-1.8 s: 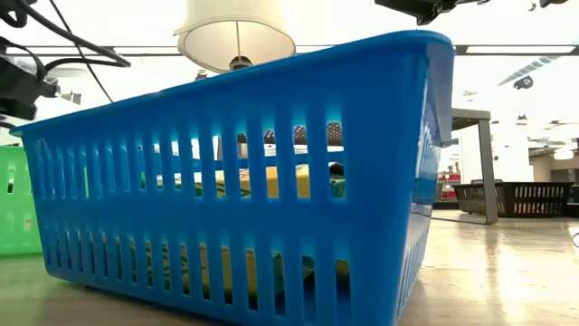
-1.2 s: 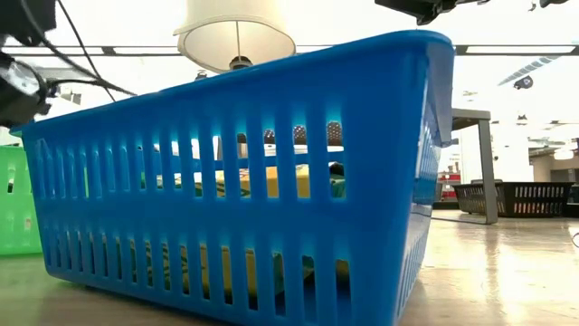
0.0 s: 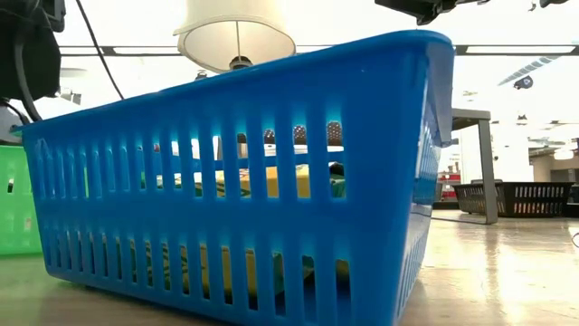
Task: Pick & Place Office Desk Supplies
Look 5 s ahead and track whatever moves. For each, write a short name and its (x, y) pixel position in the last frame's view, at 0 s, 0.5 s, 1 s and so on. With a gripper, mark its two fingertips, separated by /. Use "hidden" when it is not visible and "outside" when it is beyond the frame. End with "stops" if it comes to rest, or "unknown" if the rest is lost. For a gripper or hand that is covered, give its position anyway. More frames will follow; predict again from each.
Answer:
green plastic basket: (20, 200) (19, 191) (19, 188) (18, 194) (16, 200) stops
left gripper: outside outside outside outside (32, 199)/(63, 195) (24, 188)/(63, 184) (15, 200)/(56, 197) (14, 215)/(54, 212) (16, 221)/(52, 219) (18, 226)/(50, 225) (20, 226)/(48, 225)

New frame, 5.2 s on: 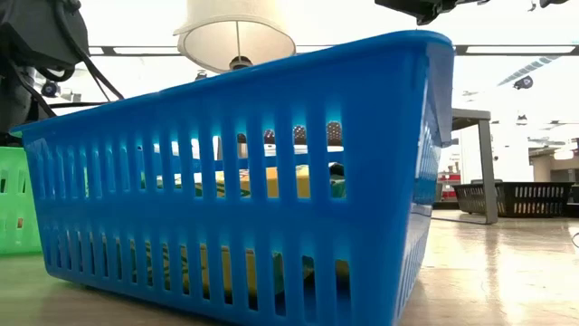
yellow and green marker box: hidden hidden hidden hidden (101, 8) (132, 30) (163, 67) (182, 120) (197, 162) stops
left gripper: (20, 226)/(48, 225) (22, 200)/(49, 198) (50, 130)/(78, 130) (84, 49)/(114, 51) (107, 0)/(135, 14) (131, 16)/(173, 40) (146, 51)/(204, 72) (143, 111)/(211, 117) (138, 158)/(219, 151) (134, 144)/(224, 136) (143, 98)/(217, 101)

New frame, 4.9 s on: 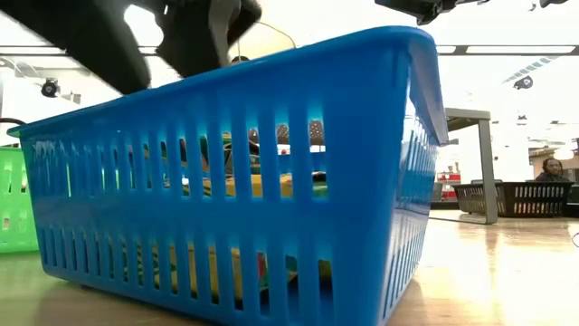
yellow and green marker box: (197, 164) (197, 164) (197, 164) (197, 164) (197, 164) (197, 164) (199, 164) (207, 170) stops
left gripper: (143, 98)/(217, 101) outside (215, 29)/(223, 34) (134, 83)/(140, 85) (77, 138)/(86, 136) (84, 169)/(93, 167) (108, 176)/(118, 173) (125, 156)/(135, 154) (171, 96)/(181, 94) (206, 85)/(216, 83) (235, 90)/(246, 87)

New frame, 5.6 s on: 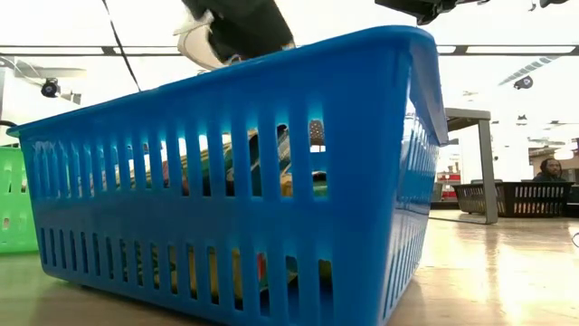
blue plastic basket: (245, 177) (245, 177) (245, 177) (253, 175) (251, 184) (247, 190) stops
yellow and green marker box: (210, 172) (210, 172) (210, 172) (201, 180) (189, 192) (185, 196) stops
left gripper: (270, 95)/(282, 92) (277, 121)/(297, 118) (291, 139)/(319, 136) (318, 150)/(365, 146) (319, 154)/(373, 149) (301, 158)/(356, 152) (294, 162)/(353, 156) (305, 160)/(369, 154) (296, 161)/(356, 158) (274, 166)/(328, 163) (261, 170)/(316, 168)

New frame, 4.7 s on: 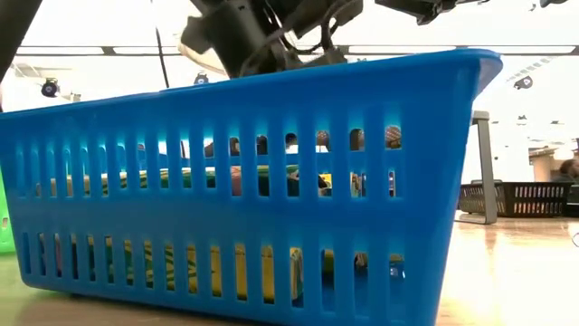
gray metal monitor stand: (380, 152) (380, 152) (375, 152) (371, 152) stops
left gripper: (267, 168)/(321, 165) (258, 172)/(312, 170) (258, 175)/(310, 174) (262, 178)/(306, 176) (271, 179)/(302, 177) (280, 179)/(299, 177) (285, 177)/(297, 177) (285, 163)/(297, 162) (289, 136)/(300, 135) (258, 20)/(271, 16) (193, 74)/(205, 71)

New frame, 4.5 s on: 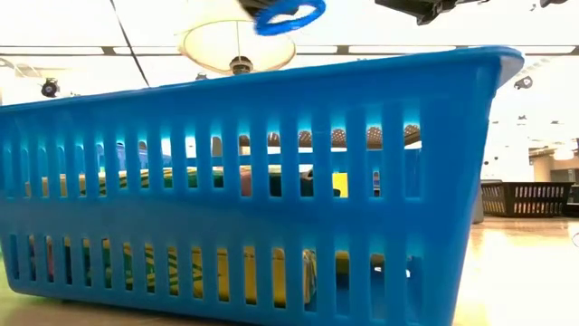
left gripper: (258, 20)/(271, 16) (193, 74)/(205, 71) (129, 129)/(140, 126) (75, 175)/(89, 173) (63, 189)/(97, 187) (69, 154)/(103, 150) (175, 50)/(187, 39) (197, 38)/(201, 26) (208, 26)/(209, 15) (195, 20)/(192, 11) (157, 29)/(153, 22)

